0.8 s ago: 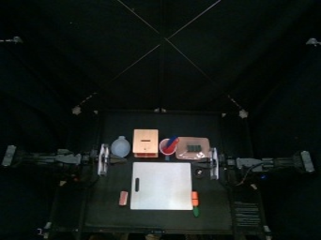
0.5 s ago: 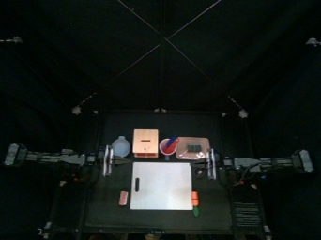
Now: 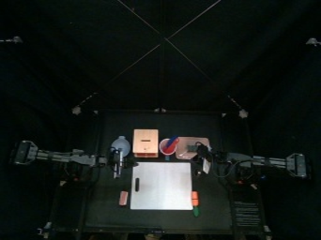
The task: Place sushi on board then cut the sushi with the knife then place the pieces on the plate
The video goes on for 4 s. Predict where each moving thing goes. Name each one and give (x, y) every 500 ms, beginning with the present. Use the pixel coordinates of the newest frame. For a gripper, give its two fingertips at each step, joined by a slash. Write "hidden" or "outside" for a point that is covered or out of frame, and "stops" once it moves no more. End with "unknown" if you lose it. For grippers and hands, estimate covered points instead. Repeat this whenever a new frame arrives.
dark green sushi roll: (194, 148) (194, 148) (194, 148) (194, 148) (194, 149) (194, 149) (191, 154) (186, 161) (181, 167)
robot's right gripper: (195, 162)/(195, 161) (197, 160)/(200, 149) (199, 156)/(202, 145) (198, 155)/(200, 145) (198, 155)/(199, 145) (198, 154)/(200, 146) (196, 156)/(199, 149) (189, 168)/(194, 162) (181, 174)/(188, 170)

